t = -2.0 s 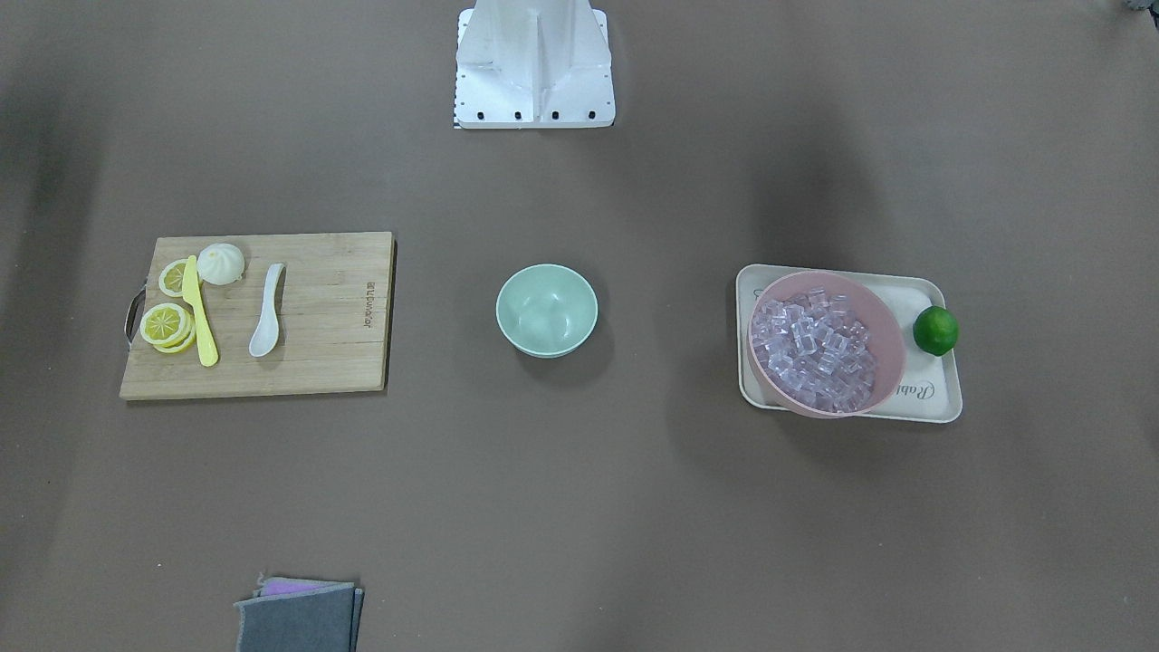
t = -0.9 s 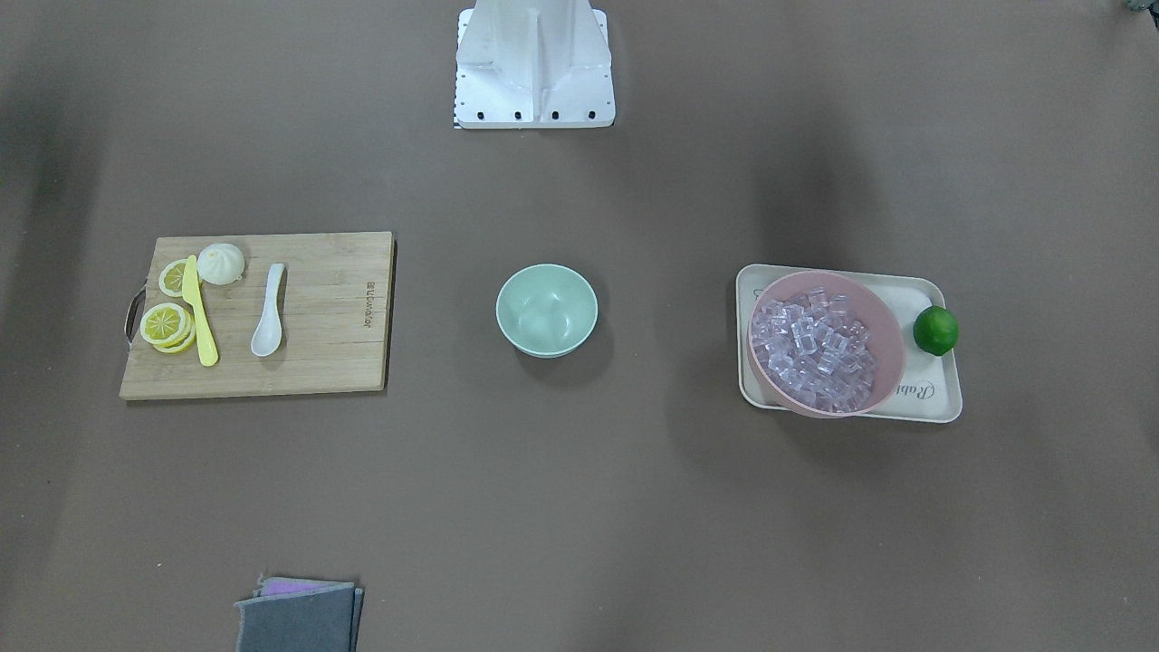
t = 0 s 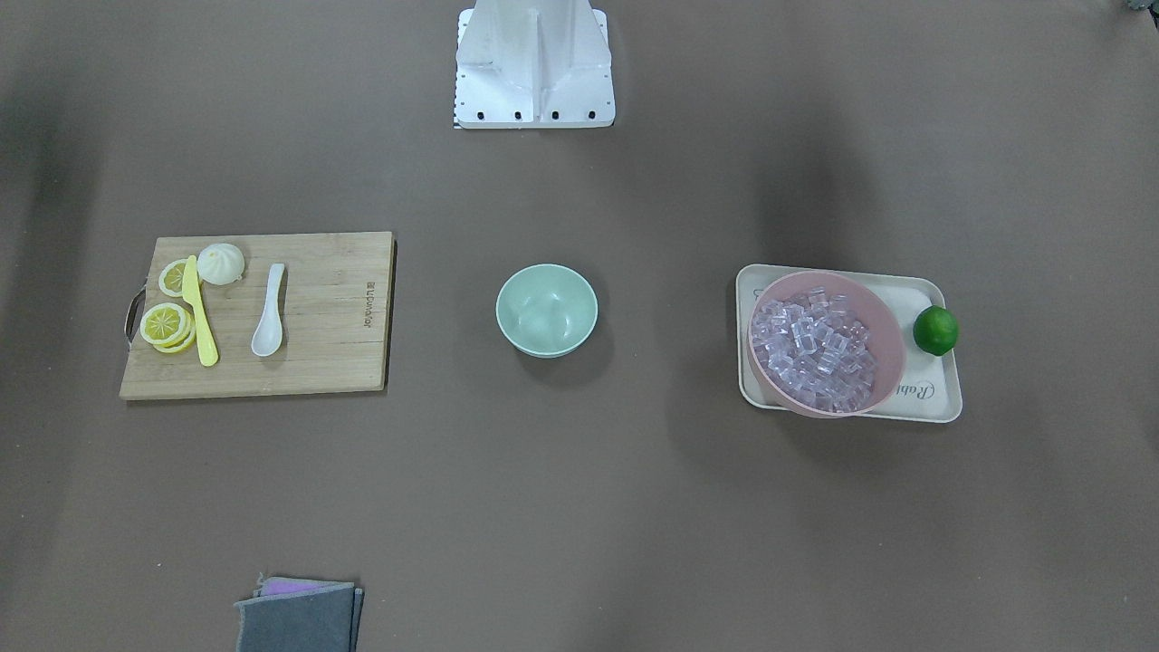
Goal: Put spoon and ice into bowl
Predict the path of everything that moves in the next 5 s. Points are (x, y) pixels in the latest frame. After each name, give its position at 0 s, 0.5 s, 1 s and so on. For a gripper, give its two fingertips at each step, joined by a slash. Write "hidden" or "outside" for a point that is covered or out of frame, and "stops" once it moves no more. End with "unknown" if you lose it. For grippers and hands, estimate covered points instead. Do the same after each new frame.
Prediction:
robot's left gripper: outside outside outside outside outside outside outside/(1149, 244) (1052, 303)/(980, 293) (947, 346)/(879, 340) (876, 357)/(810, 352) (851, 364)/(795, 360)
robot's right gripper: outside outside outside outside outside outside outside outside outside (2, 278)/outside (46, 278)/outside

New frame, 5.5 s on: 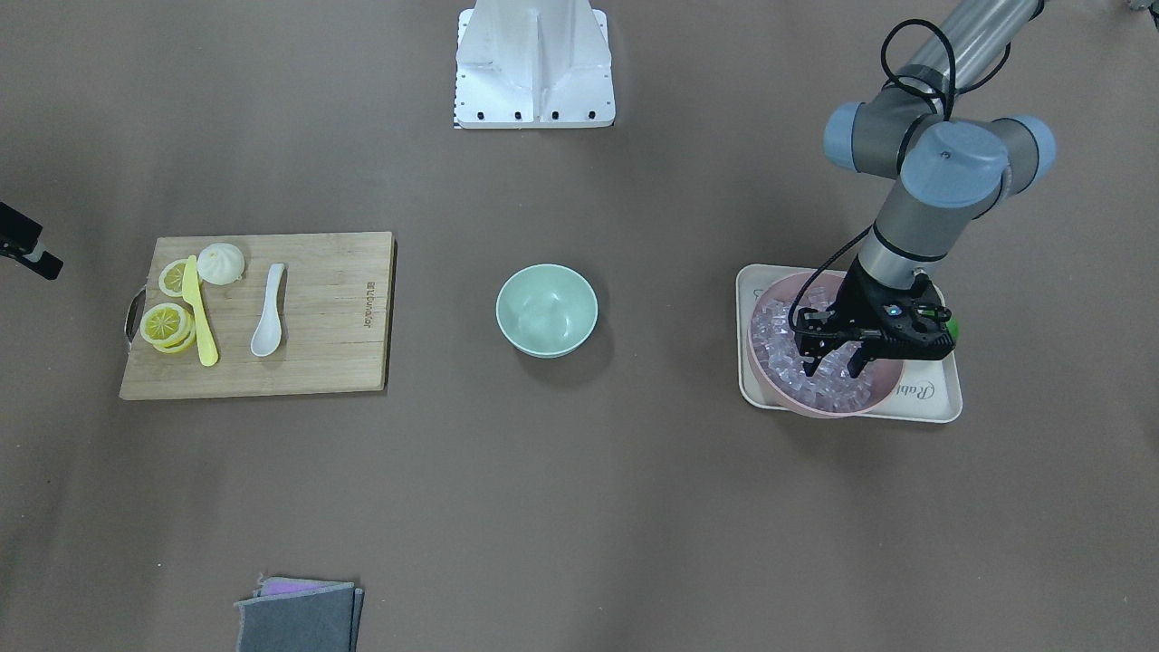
clear ice cube: (829, 362) (829, 362) (829, 362) (830, 361) (832, 359) (820, 355) (748, 344) (676, 332) (635, 315) (620, 308) (611, 304)
robot's left gripper: (850, 374)/(808, 372) (846, 372)/(813, 371) (844, 368)/(817, 367) (823, 363)/(805, 362) (823, 359)/(807, 358) (827, 364)/(810, 362) (760, 358)/(744, 357) (676, 339)/(661, 339) (639, 324)/(623, 323) (615, 312)/(599, 311) (616, 312)/(601, 311)
robot's right gripper: (56, 275)/outside (57, 268)/outside (55, 261)/outside (53, 261)/outside (58, 262)/outside (149, 265)/(78, 277) (277, 273)/(209, 280) (296, 274)/(229, 282) (294, 287)/(234, 295) (299, 304)/(245, 312) (285, 312)/(262, 316)

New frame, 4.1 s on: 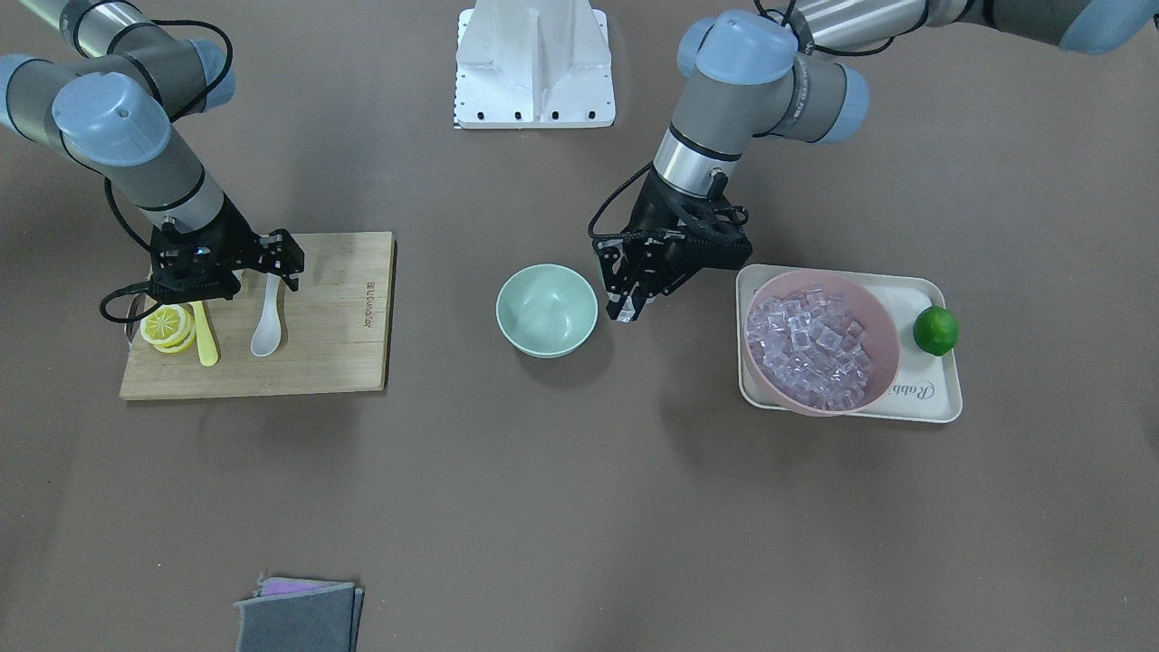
white ceramic spoon: (268, 315) (268, 315) (273, 312) (288, 304) (305, 295) (377, 297) (449, 299) (521, 300) (539, 299) (553, 297) (554, 297)
clear ice cube: (627, 312) (618, 307) (607, 302) (590, 294) (574, 286) (569, 298) (565, 309) (560, 320) hidden hidden hidden
robot's left gripper: (629, 319)/(613, 318) (615, 312)/(600, 311) (617, 312)/(601, 311) (611, 308)/(595, 307) (584, 293)/(561, 291) (599, 296)/(538, 291) (732, 315)/(657, 306) (902, 325)/(818, 311) (930, 326)/(845, 313) (935, 328)/(850, 315) (977, 334)/(888, 322)
robot's right gripper: (295, 290)/(235, 298) (298, 307)/(247, 315) (280, 313)/(265, 316) (285, 302)/(270, 305) (317, 286)/(302, 288) (348, 283)/(332, 286) (450, 279)/(434, 282) (535, 293)/(519, 295) (563, 280)/(548, 282) (569, 257)/(516, 264) (411, 260)/(332, 278)

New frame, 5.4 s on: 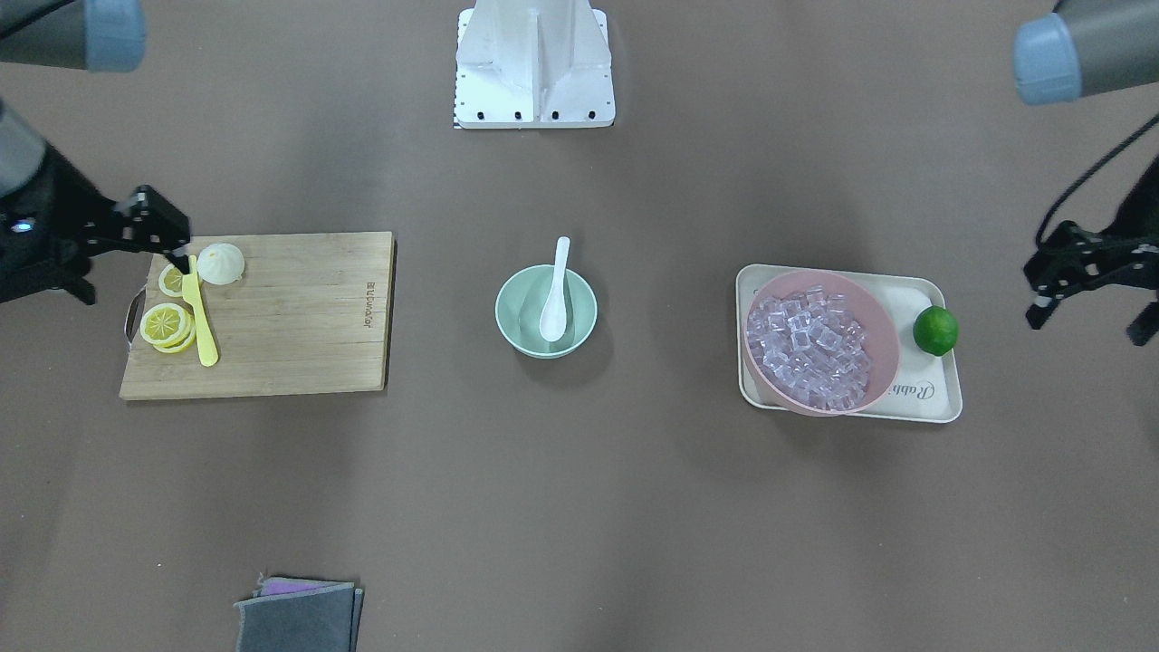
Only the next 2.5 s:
robot's left gripper: (1130, 339)/(1035, 324) outside outside outside outside outside
robot's right gripper: (185, 271)/(97, 299) outside outside outside outside outside

